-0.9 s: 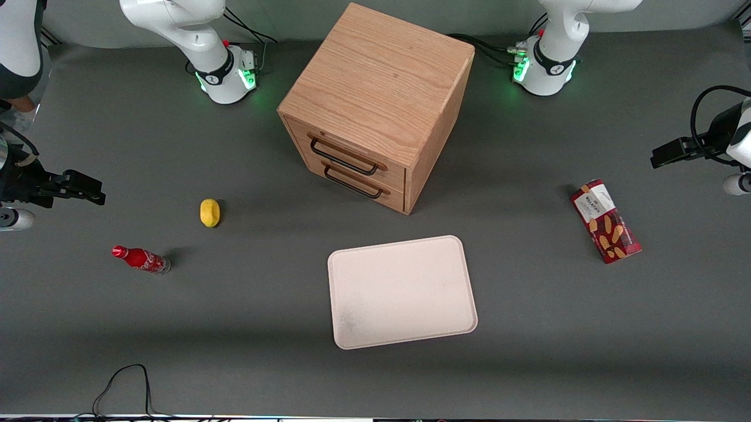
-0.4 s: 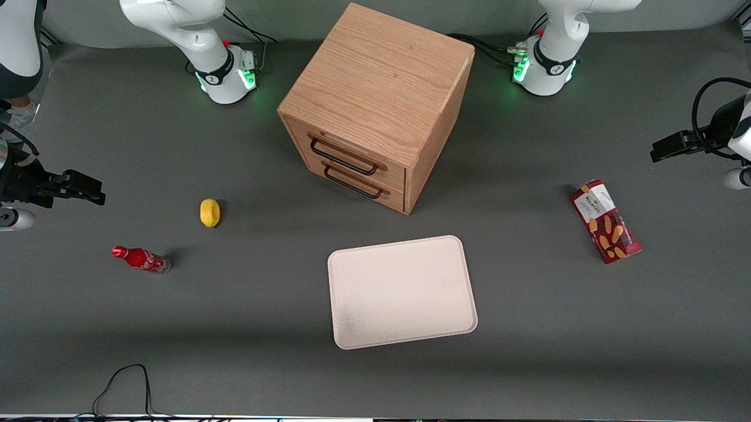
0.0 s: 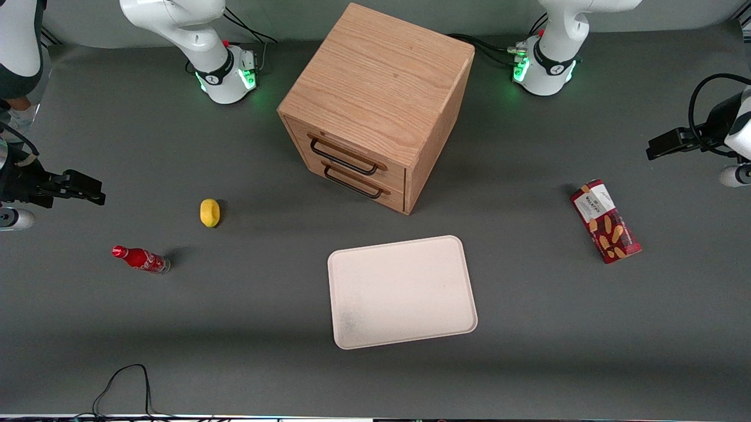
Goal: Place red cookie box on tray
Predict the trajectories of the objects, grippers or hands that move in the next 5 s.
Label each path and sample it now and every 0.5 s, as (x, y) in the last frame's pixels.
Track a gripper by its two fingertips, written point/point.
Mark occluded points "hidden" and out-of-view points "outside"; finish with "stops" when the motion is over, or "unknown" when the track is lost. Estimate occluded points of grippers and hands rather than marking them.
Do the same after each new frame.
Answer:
gripper: (650, 155)/(699, 147) (650, 155)/(699, 147) (703, 145)/outside (744, 129)/outside (723, 137)/outside (678, 182)/(713, 167) (637, 217)/(668, 203) (610, 230)/(638, 218) (602, 232)/(630, 220) (603, 230)/(617, 224) (608, 227)/(609, 226)

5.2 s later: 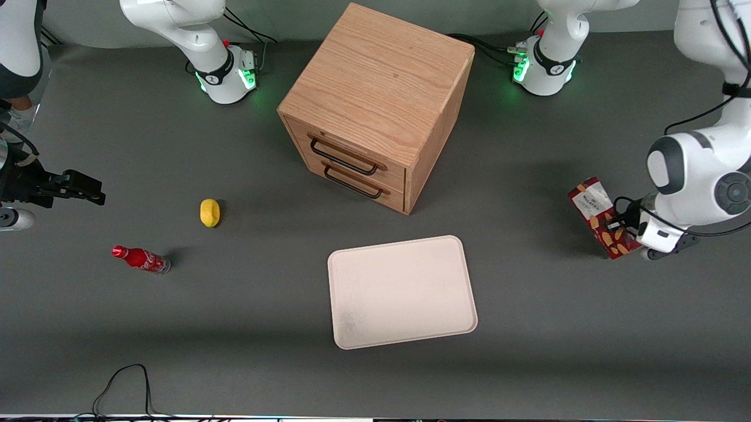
red cookie box: (604, 218) (655, 177) (665, 171) (582, 216) (481, 262) (455, 275) stops
gripper: (610, 224)/(612, 223) (659, 183)/(662, 183) (669, 178)/(671, 177) (581, 226)/(584, 226) (468, 273)/(470, 273) (458, 284)/(460, 284) (456, 280)/(458, 280) (448, 281)/(466, 278) (447, 282)/(481, 276) (490, 258)/(529, 249) (567, 206)/(611, 198)

